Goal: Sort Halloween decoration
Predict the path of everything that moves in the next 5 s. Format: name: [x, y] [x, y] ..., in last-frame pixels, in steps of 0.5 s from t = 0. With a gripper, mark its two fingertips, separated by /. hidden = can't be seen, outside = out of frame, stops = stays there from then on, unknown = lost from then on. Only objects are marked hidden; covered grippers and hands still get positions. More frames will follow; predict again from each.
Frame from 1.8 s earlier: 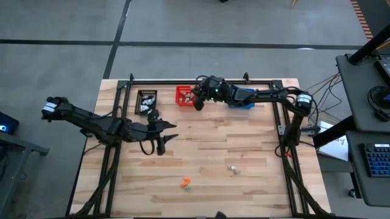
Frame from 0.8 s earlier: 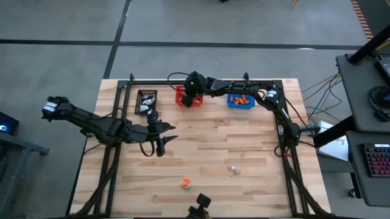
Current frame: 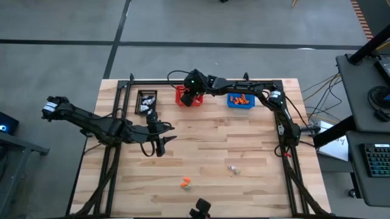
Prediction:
orange miniature skull: [187, 179] [187, 179] [187, 179] [187, 179] [187, 179] [187, 179] [187, 179] [187, 178] [187, 174] [188, 165] [190, 157]
robot's left gripper: [174, 129]/[176, 136] [174, 136]/[175, 143] [178, 152]/[178, 159] [184, 160]/[183, 168] [188, 169]/[186, 176] [187, 173]/[186, 179] [187, 176]/[185, 182] [187, 175]/[186, 181] [186, 175]/[186, 176] [191, 165]/[190, 166] [189, 154]/[189, 155]
robot's right gripper: [184, 92]/[187, 88] [198, 106]/[199, 102] [205, 136]/[205, 132] [213, 161]/[212, 157] [215, 165]/[214, 162] [215, 166]/[214, 162] [216, 170]/[216, 166] [217, 173]/[217, 169] [215, 172]/[215, 168] [203, 168]/[202, 163] [196, 162]/[196, 158]

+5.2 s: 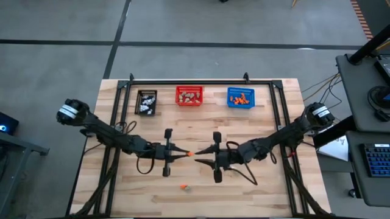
orange miniature skull: [190, 154] [191, 153] [191, 150] [191, 149] [191, 142] [193, 134] hidden hidden [236, 99] hidden hidden
robot's left gripper: [189, 154]/[189, 154] [191, 151]/[191, 152] [192, 149]/[192, 150] [192, 149]/[192, 150] [191, 141]/[192, 147] [189, 133]/[192, 143] [187, 126]/[191, 135] [187, 122]/[192, 131] [188, 123]/[192, 132] [192, 139]/[193, 148] [182, 158]/[181, 167]
robot's right gripper: [195, 159]/[195, 154] [193, 154]/[193, 150] [192, 153]/[192, 148] [191, 150]/[191, 150] [191, 146]/[191, 146] [195, 119]/[195, 119] [228, 90]/[228, 90] [240, 96]/[240, 96] [237, 95]/[240, 94] [234, 95]/[236, 94] [227, 106]/[229, 104]

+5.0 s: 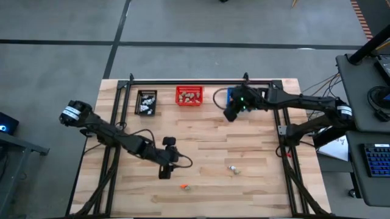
orange miniature skull: [183, 186] [183, 186] [183, 186] [183, 186] [183, 186] [183, 186] [183, 185] [182, 180] [183, 173] [185, 164] [187, 156]
robot's left gripper: [182, 157]/[181, 166] [175, 166]/[175, 175] [174, 169]/[174, 178] [177, 172]/[178, 181] [184, 180]/[184, 189] [183, 179]/[184, 188] [184, 181]/[184, 187] [183, 182]/[183, 182] [187, 169]/[187, 170] [189, 161]/[189, 161] [189, 153]/[190, 154]
robot's right gripper: [227, 105]/[229, 103] [221, 127]/[223, 124] [219, 136]/[220, 133] [217, 143]/[218, 140] [218, 148]/[219, 144] [218, 151]/[219, 148] [218, 151]/[218, 148] [217, 148]/[218, 144] [211, 150]/[212, 146] [204, 156]/[204, 152] [195, 157]/[195, 153]

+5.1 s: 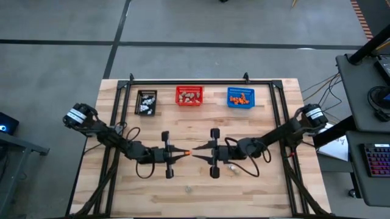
orange miniature skull: [187, 153] [188, 149] [188, 144] [189, 141] [193, 130] [199, 114] hidden hidden [233, 99] hidden hidden
robot's left gripper: [189, 152]/[189, 153] [189, 146]/[189, 146] [190, 141]/[190, 142] [190, 139]/[191, 141] [188, 133]/[191, 142] [184, 125]/[189, 133] [184, 125]/[189, 133] [184, 126]/[189, 134] [184, 126]/[189, 134] [184, 125]/[189, 133] [183, 122]/[188, 129]
robot's right gripper: [193, 155]/[193, 150] [190, 147]/[190, 142] [188, 141]/[188, 137] [188, 139]/[188, 139] [190, 131]/[190, 131] [205, 103]/[205, 103] [234, 95]/[235, 95] [235, 95]/[238, 94] [230, 92]/[236, 90] [220, 97]/[224, 94] [210, 127]/[212, 122]

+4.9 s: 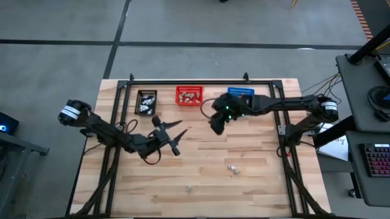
beige miniature skull: [236, 172] [236, 172] [236, 172] hidden hidden hidden hidden hidden hidden hidden [189, 95]
robot's left gripper: [182, 121]/[187, 128] [183, 119]/[186, 124] [175, 126]/[176, 130] [170, 127]/[171, 130] [171, 127]/[171, 130] [171, 127]/[171, 130] [171, 127]/[171, 130] [172, 127]/[173, 130] [171, 129]/[171, 132] [166, 129]/[167, 132] [167, 130]/[168, 133]
robot's right gripper: [209, 120]/[212, 116] [223, 147]/[224, 142] [239, 164]/[239, 158] [242, 174]/[241, 167] [240, 176]/[239, 169] [238, 174]/[238, 168] [238, 173]/[238, 171] [238, 176]/[238, 174] [216, 163]/[215, 161] [188, 124]/[188, 122] [183, 97]/[184, 96]

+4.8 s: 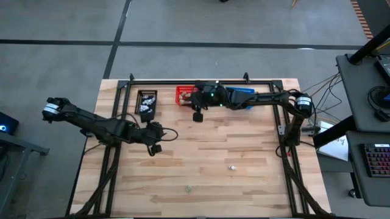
robot's right gripper: [182, 104]/[183, 103] [186, 93]/[186, 92] [194, 94]/[194, 92] [194, 95]/[195, 91] [197, 98]/[199, 95] [215, 135]/[216, 131] [230, 158]/[230, 154] [236, 171]/[236, 165] stops

